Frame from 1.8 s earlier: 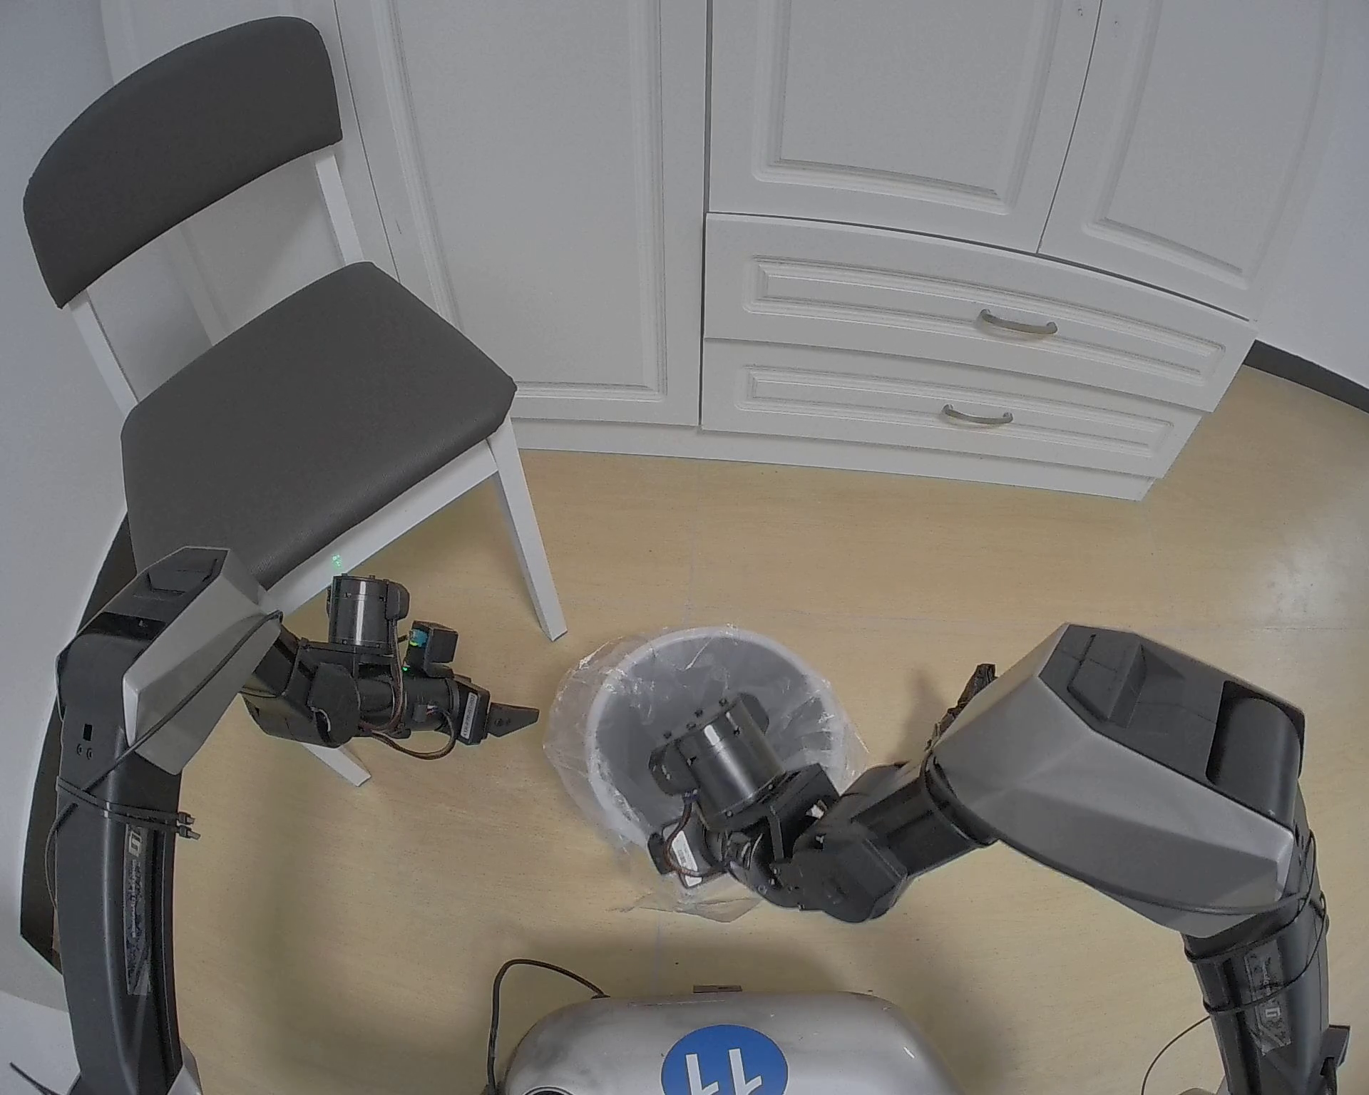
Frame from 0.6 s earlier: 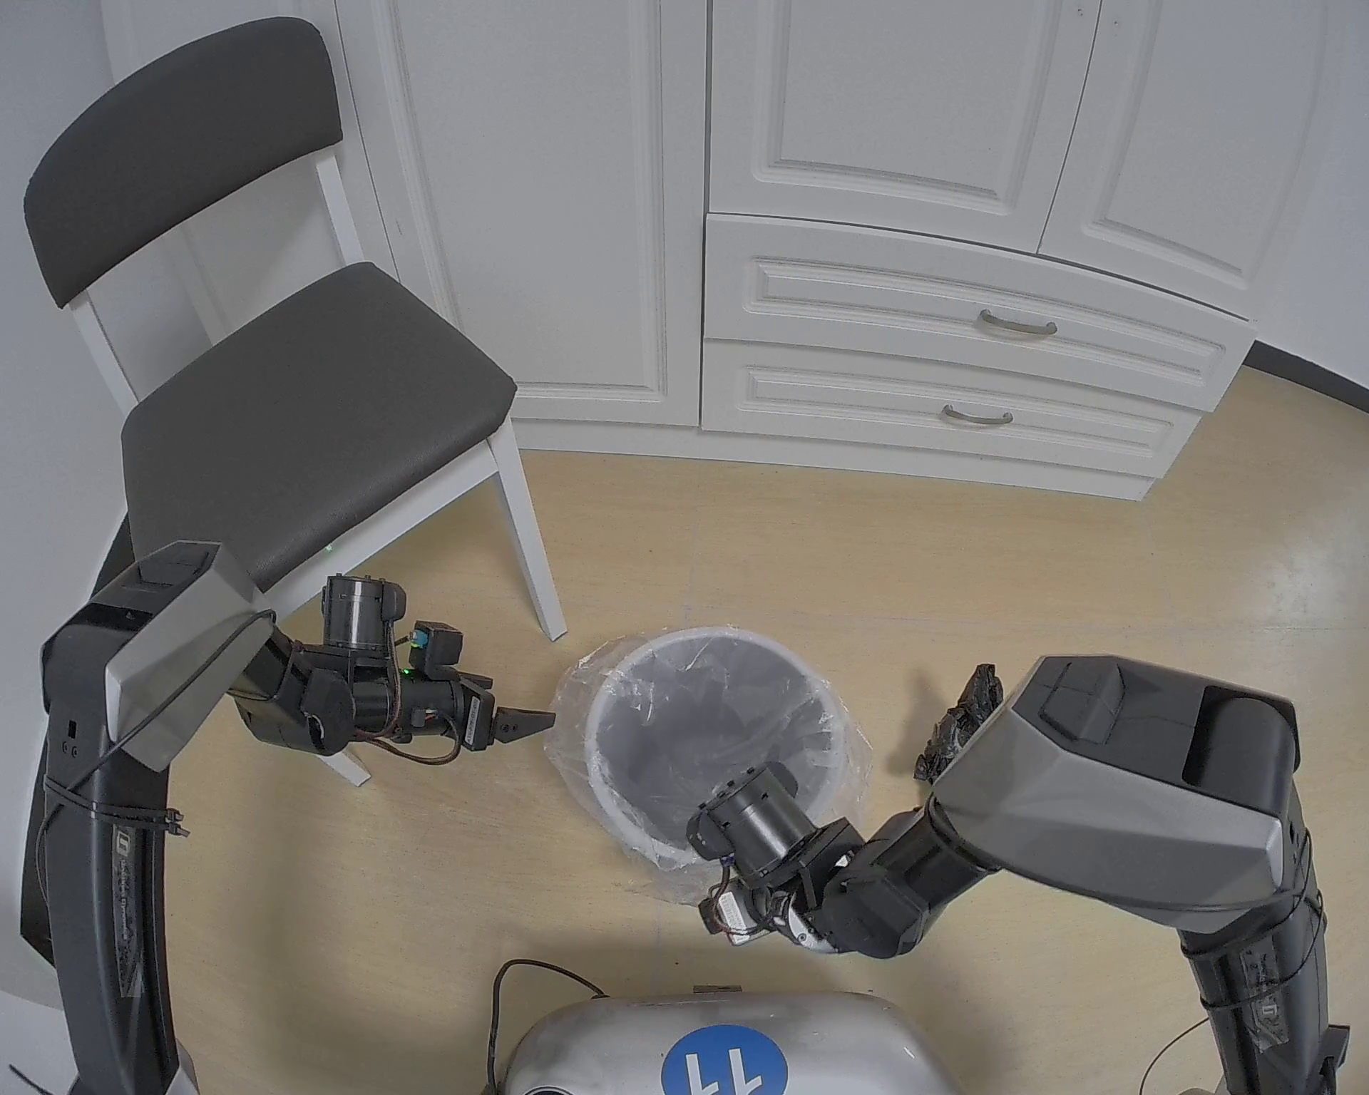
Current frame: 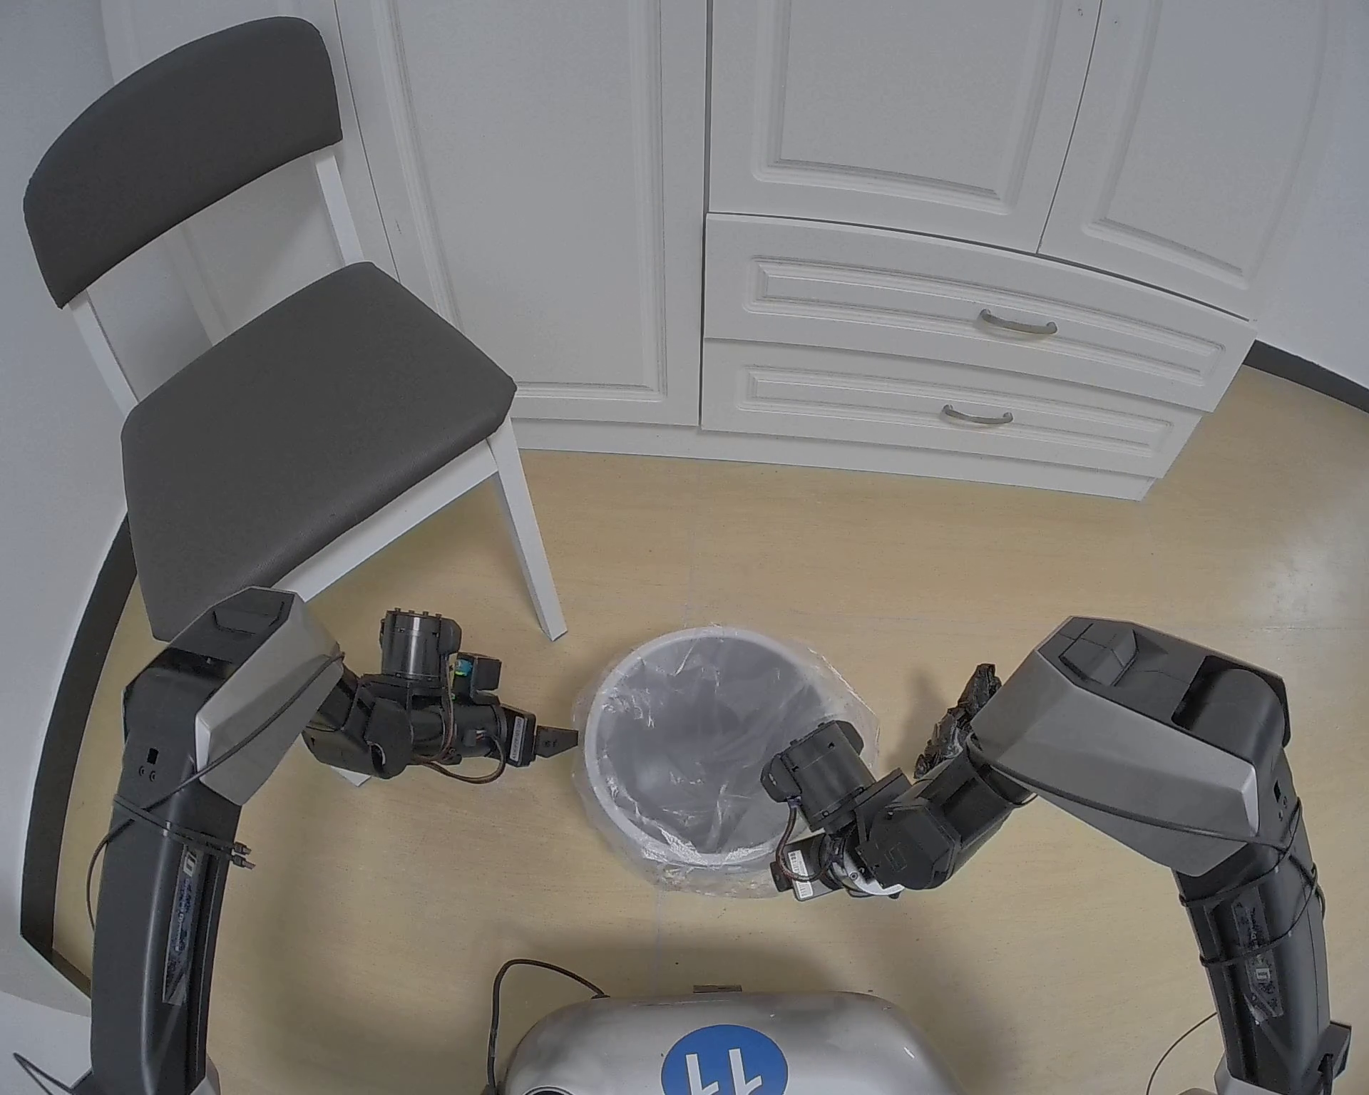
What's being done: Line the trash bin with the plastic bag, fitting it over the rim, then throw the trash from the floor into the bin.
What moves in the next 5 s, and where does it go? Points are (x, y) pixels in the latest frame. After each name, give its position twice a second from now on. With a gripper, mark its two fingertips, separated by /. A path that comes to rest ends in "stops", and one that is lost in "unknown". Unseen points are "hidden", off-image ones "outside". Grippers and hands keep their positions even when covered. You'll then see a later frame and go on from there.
robot's left gripper: (515, 712)/(581, 735) (527, 724)/(598, 742) (517, 745)/(590, 768) (487, 774)/(565, 808) (433, 772)/(523, 826) (364, 716)/(473, 799) (307, 691)/(420, 786) (283, 653)/(397, 738) (265, 685)/(380, 751) (224, 634)/(342, 689) (195, 611)/(314, 659)
robot's right gripper: (787, 869)/(880, 837) (813, 871)/(908, 838) (829, 816)/(934, 784) (828, 736)/(932, 707) (902, 716)/(1006, 659) (1030, 660)/(1142, 560) (1110, 662)/(1218, 558) (1102, 684)/(1203, 600) (1161, 637)/(1248, 609) (1063, 641)/(1152, 639) (999, 709)/(1076, 712)

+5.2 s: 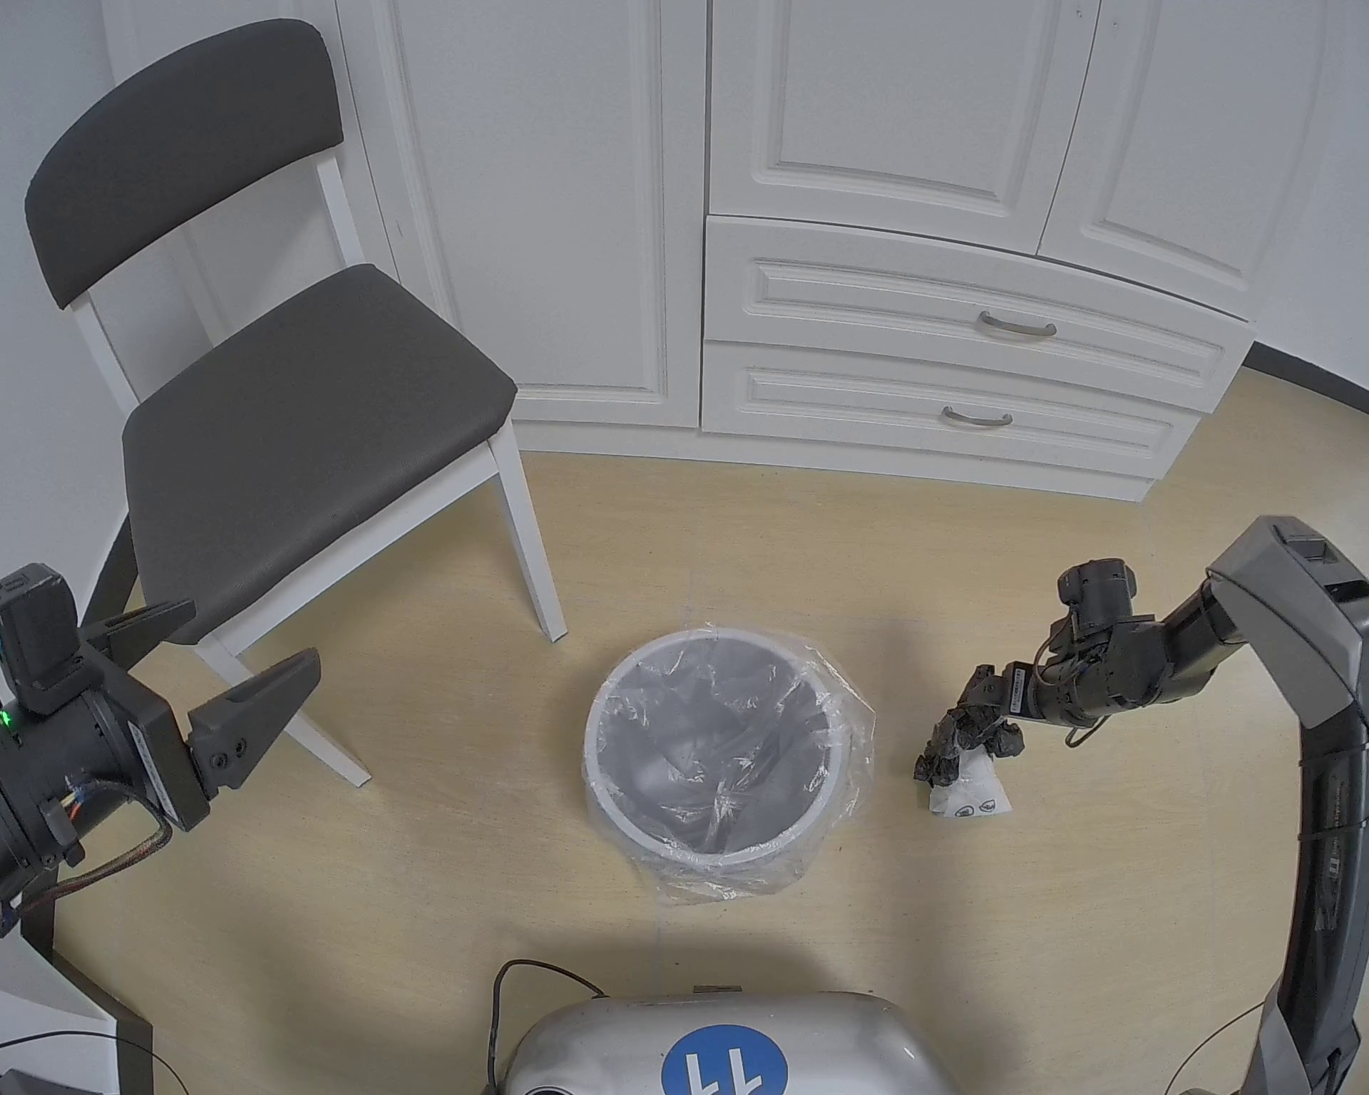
crumpled black plastic bag: (969, 727) (972, 732) (975, 737) (975, 738) (975, 739) (979, 740) (988, 740) (997, 739) (1006, 744) (1015, 749) (1045, 714)
white printed wrapper: (969, 783) (969, 783) (969, 783) (970, 783) (971, 784) (974, 784) (982, 782) (992, 780) (1003, 788) (1014, 797) (1043, 767)
robot's left gripper: (191, 607)/(311, 657) (190, 607)/(309, 659) (193, 610)/(313, 662) (197, 616)/(319, 676) (196, 618)/(317, 678) (195, 619)/(316, 680) (193, 619)/(314, 679) (172, 603)/(291, 664) (169, 606)/(287, 669) (177, 621)/(298, 695) (165, 613)/(286, 689)
robot's right gripper: (975, 701)/(1047, 713) (945, 718)/(1012, 737) (941, 735)/(1007, 755) (944, 734)/(1008, 754) (944, 736)/(1008, 756) (964, 742)/(989, 750) (980, 745)/(985, 747) (994, 741)/(999, 743) (997, 747)/(1002, 749) (1005, 747)/(1011, 749) (1044, 760)/(1051, 759)

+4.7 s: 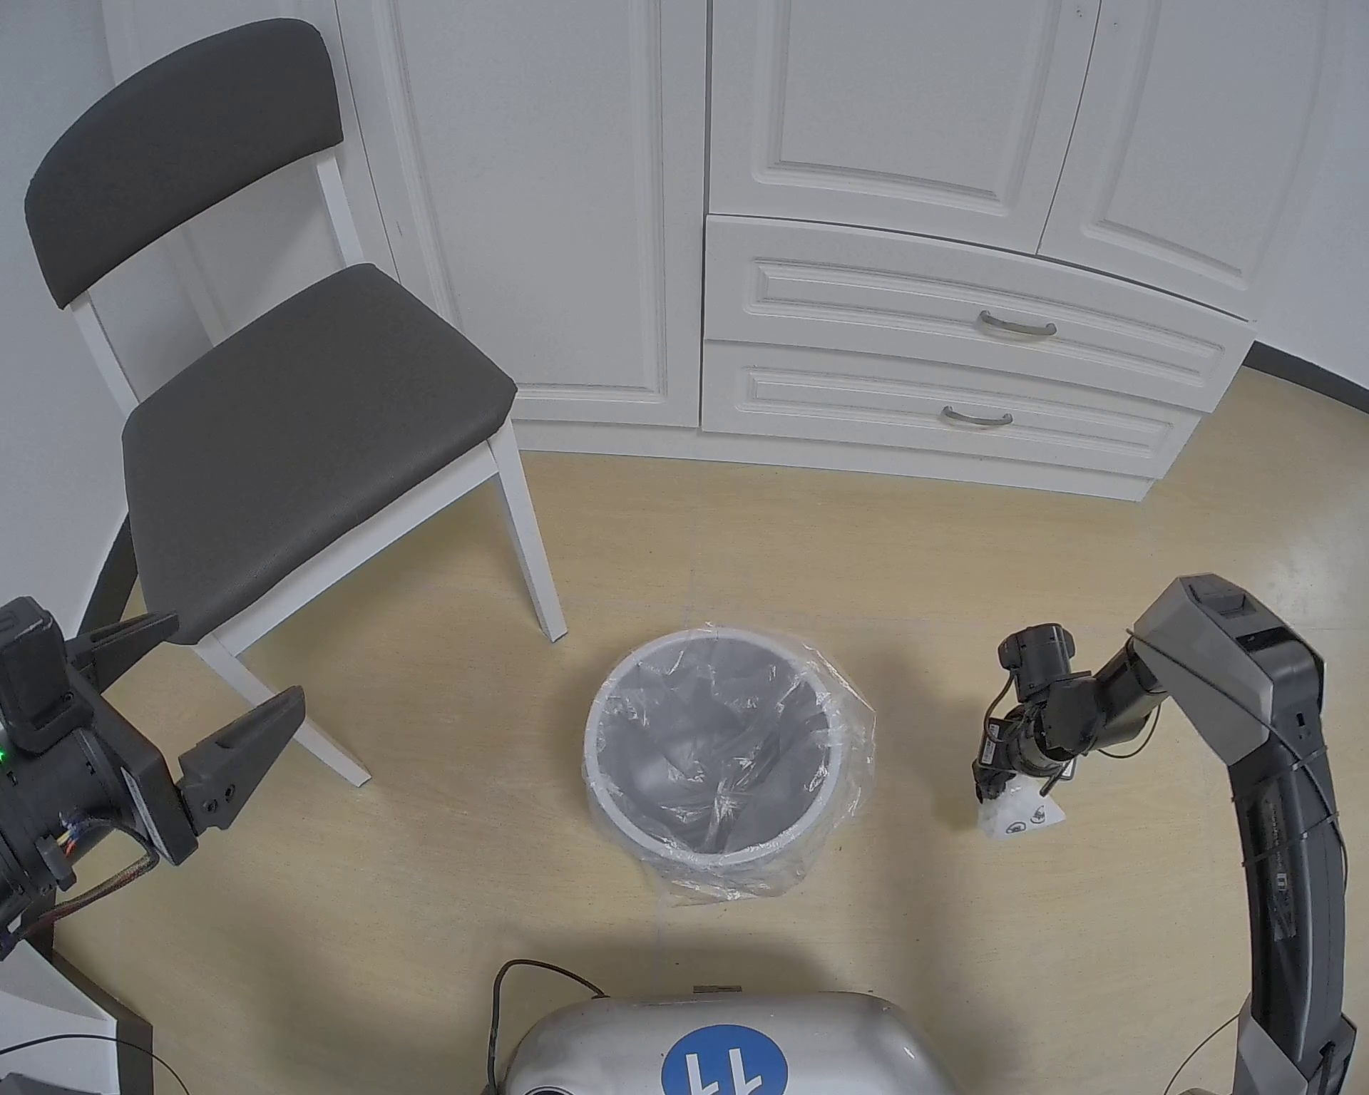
crumpled black plastic bag: (1018, 751) (1063, 689) (1108, 628) (1153, 567) (1109, 524) (1003, 526) (820, 581) (725, 651) (731, 682) (737, 705) (738, 729)
white printed wrapper: (1018, 800) (1060, 745) (1101, 690) (1142, 635) (1083, 588) (963, 588) (790, 654) (695, 725) (706, 748) (716, 768) (720, 789)
robot's left gripper: (175, 620)/(296, 694) (154, 606)/(273, 682) (131, 596)/(249, 672) (123, 593)/(239, 668) (109, 584)/(223, 661) (77, 567)/(189, 640) (66, 560)/(177, 635) (72, 565)/(188, 653) stops
robot's right gripper: (1011, 760)/(1017, 761) (1069, 728)/(1075, 727) (1108, 654)/(1116, 652) (1137, 582)/(1145, 579) (1132, 486)/(1140, 484) (974, 540)/(984, 537) (784, 596)/(795, 593) (695, 685)/(704, 684) (706, 693)/(714, 694) (735, 766)/(744, 765) (728, 760)/(736, 760)

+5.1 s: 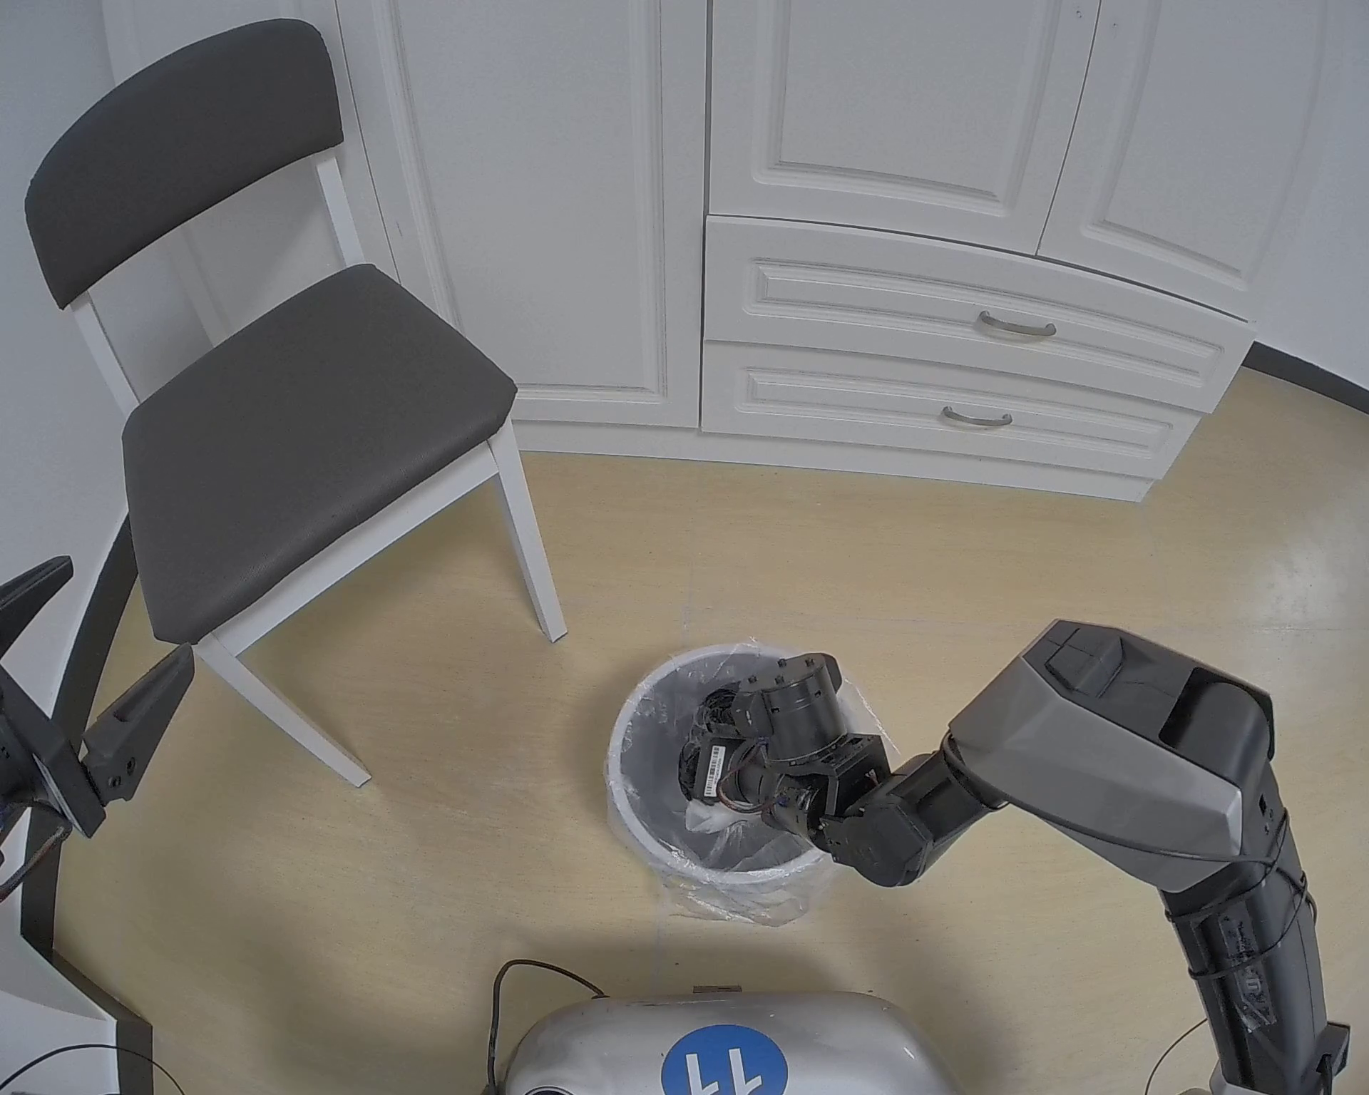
crumpled black plastic bag: (738, 734) (745, 741) (753, 748) (751, 754) (737, 756) (738, 757) (723, 768) (708, 783) (727, 785) stops
white printed wrapper: (721, 793) (731, 803) (741, 813) (741, 820) (728, 821) (728, 824) (719, 828) (712, 841) (725, 838) stops
robot's left gripper: (68, 567)/(183, 650) (64, 564)/(178, 644) (60, 562)/(174, 640) (53, 561)/(166, 634) (52, 560)/(166, 634) (49, 557)/(161, 629) (50, 560)/(163, 631) (40, 560)/(152, 627) outside/(54, 649) stops
robot's right gripper: (722, 747)/(730, 748) (716, 689)/(723, 691) (730, 736)/(738, 736) (736, 770)/(744, 769) (723, 765)/(731, 764) (726, 770)/(734, 770) (706, 774)/(713, 774) (693, 796)/(699, 796) (719, 797)/(725, 798) (719, 795)/(725, 796) (719, 784)/(725, 785)

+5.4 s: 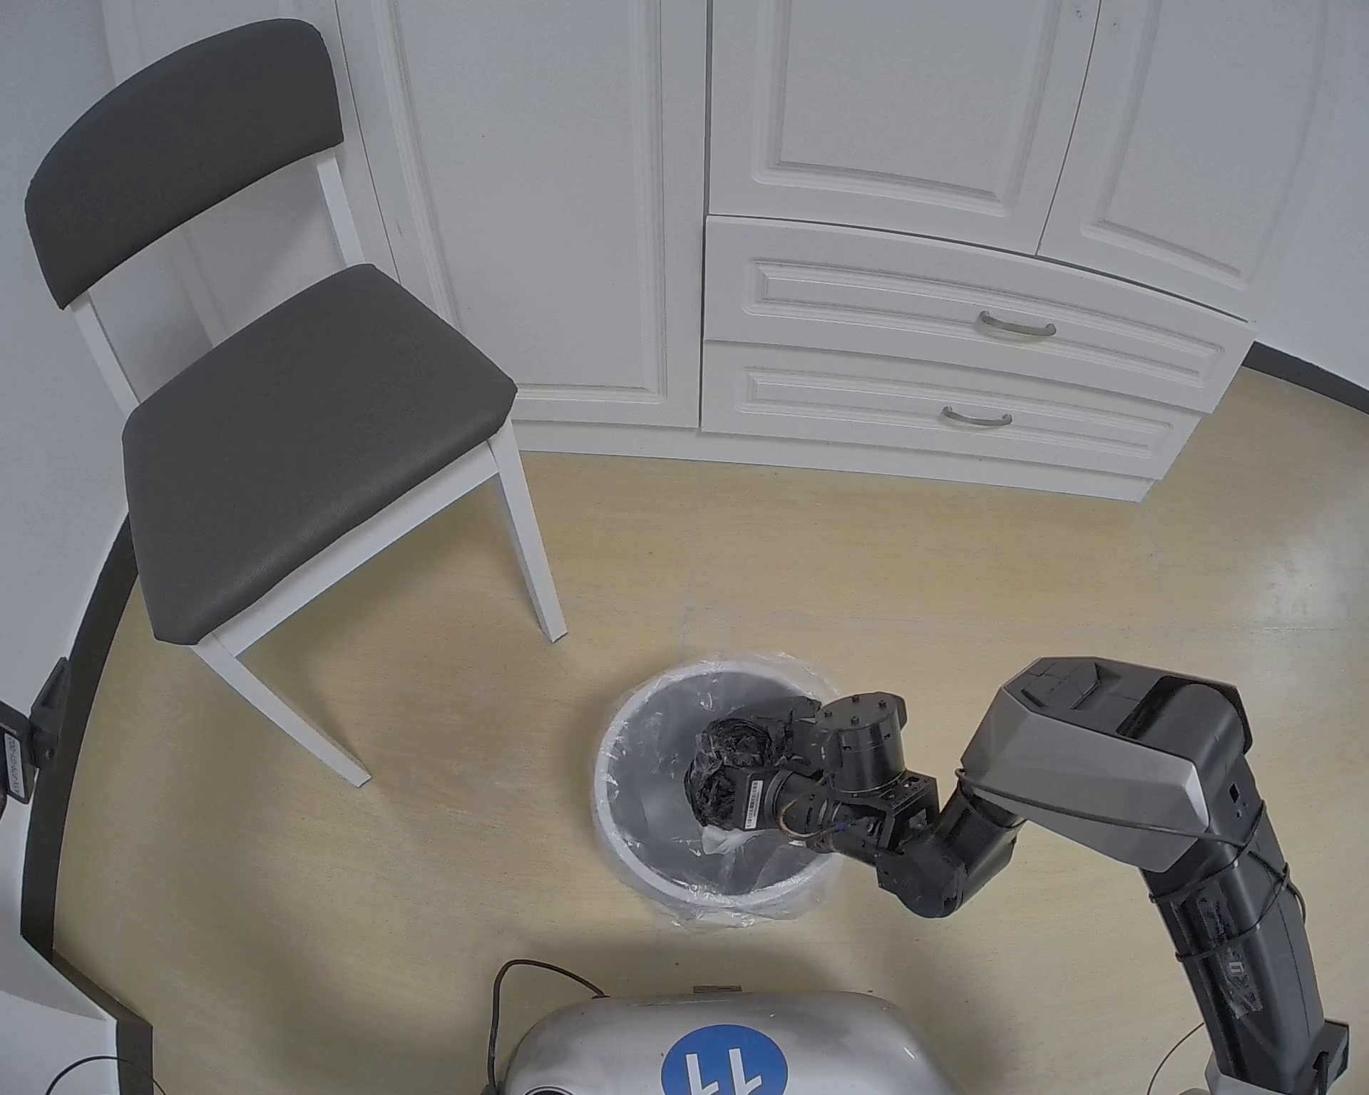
crumpled black plastic bag: (747, 759) (723, 762) (699, 764) (684, 766) stops
robot's left gripper: outside/(60, 664) (22, 606)/(135, 690) (28, 607)/(141, 692) (36, 614)/(149, 702) (112, 663)/(225, 740) (147, 668)/(260, 715) (90, 666)/(194, 719) (21, 665)/(107, 702) outside/(41, 723) outside/(22, 804) outside/(33, 876)
robot's right gripper: (731, 772)/(737, 772) (708, 793)/(716, 792) (667, 803)/(756, 788) (682, 806)/(776, 769) (824, 719)/(928, 686) (924, 672)/(1024, 664) (1054, 689)/(1155, 675) (1249, 703)/(1329, 704) outside outside outside

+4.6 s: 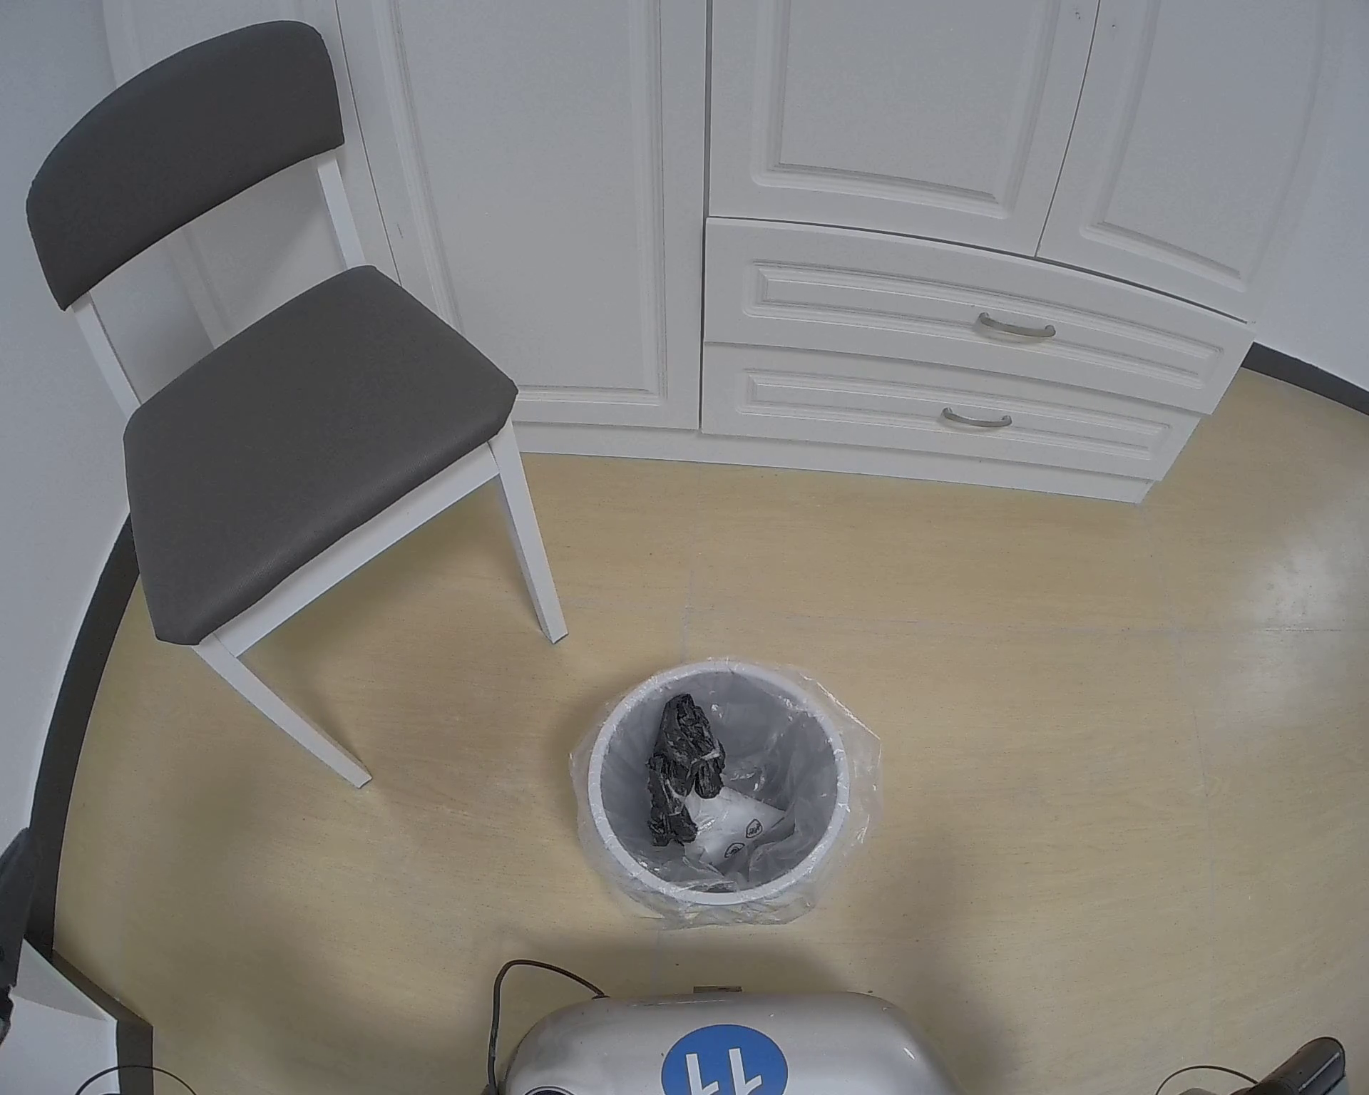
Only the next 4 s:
robot's left gripper: outside/(29, 831) outside/(28, 877) outside/(60, 941) (2, 902)/(83, 947) outside/(54, 927) (27, 892)/(123, 949) (65, 920)/(166, 975) (66, 921)/(167, 975) (60, 918)/(159, 968)
robot's right gripper: outside outside outside outside outside (1299, 909)/(1365, 855) (1291, 914)/(1363, 866) (1290, 915)/(1361, 871) (1278, 929)/(1351, 880)

